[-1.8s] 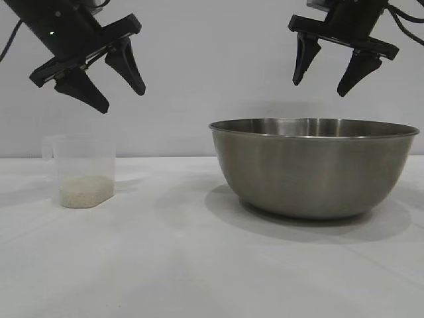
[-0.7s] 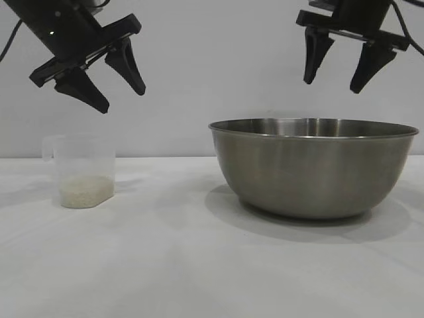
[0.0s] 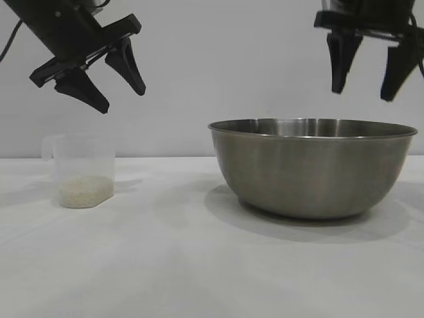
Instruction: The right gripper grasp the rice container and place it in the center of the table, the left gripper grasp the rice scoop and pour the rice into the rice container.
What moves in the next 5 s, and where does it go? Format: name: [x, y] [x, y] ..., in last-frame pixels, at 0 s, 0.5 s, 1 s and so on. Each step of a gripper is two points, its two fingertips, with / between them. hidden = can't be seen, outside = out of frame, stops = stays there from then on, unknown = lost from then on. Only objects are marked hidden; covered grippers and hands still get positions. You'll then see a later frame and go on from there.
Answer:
stainless steel bowl: [313, 168] [313, 168] [293, 166] [245, 169] [241, 170] [237, 172] stops
left gripper: [105, 111]/[142, 93] [105, 111]/[142, 93] [105, 111]/[142, 93] [105, 111]/[142, 93] [105, 111]/[142, 93] [105, 111]/[142, 93] [105, 111]/[142, 93] [105, 111]/[142, 93] [104, 110]/[141, 92] [103, 109]/[140, 92] [96, 92]/[133, 76]
right gripper: [337, 91]/[386, 99] [349, 144]/[403, 150] [363, 160]/[375, 163] [322, 160]/[336, 163] [314, 134]/[345, 136] [305, 109]/[354, 110] outside outside outside outside outside

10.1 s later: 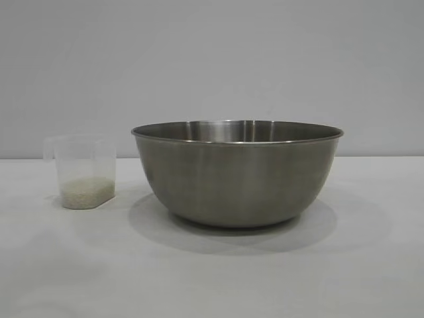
clear plastic rice scoop: [83, 170] [83, 170] [83, 170] [83, 170] [83, 170] [83, 170] [90, 168] [106, 116] [138, 56] [175, 48] [203, 60]
white rice: [87, 192] [87, 192] [87, 192] [87, 192] [87, 192] [87, 192] [93, 189] [108, 135] [140, 75] [170, 68] [190, 79]
left gripper: outside outside outside [30, 160]/[19, 130] [41, 161]/[34, 136] [55, 159]/[52, 141] [73, 147]/[71, 149] [92, 94]/[92, 99] [128, 31]/[131, 33] [179, 15]/[181, 18] [218, 20]/[219, 26]

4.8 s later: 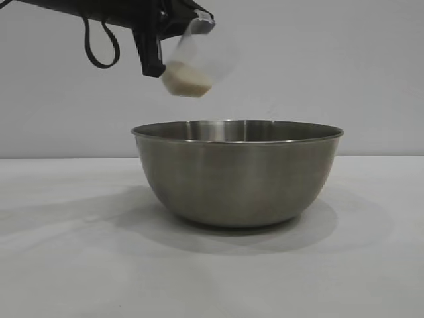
clear plastic rice scoop: [199, 58] [212, 62] [214, 66] [215, 64] [218, 60] [225, 50] [215, 36] [183, 35] [144, 79] [106, 123] [86, 156]
white rice: [187, 79] [197, 78] [219, 99] hidden hidden hidden hidden hidden hidden hidden hidden
left gripper: [210, 19]/[211, 25] [236, 22]/[234, 30] [246, 28]/[242, 36] [249, 26]/[244, 34] [255, 21]/[250, 29] [260, 11]/[255, 20] [258, 6]/[255, 15] outside outside outside [95, 137]/[94, 135]

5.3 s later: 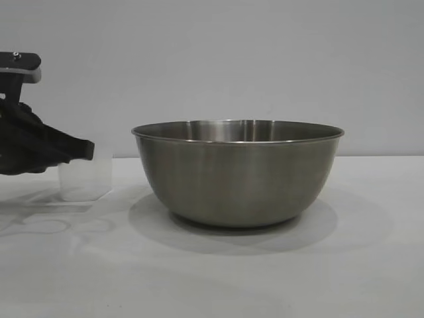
left gripper: [91, 151]/[89, 148] [86, 148]/[63, 133] [38, 178]/[22, 151] [31, 162]/[16, 126] [28, 126]/[13, 66] [22, 40]/[7, 12] outside outside outside outside outside

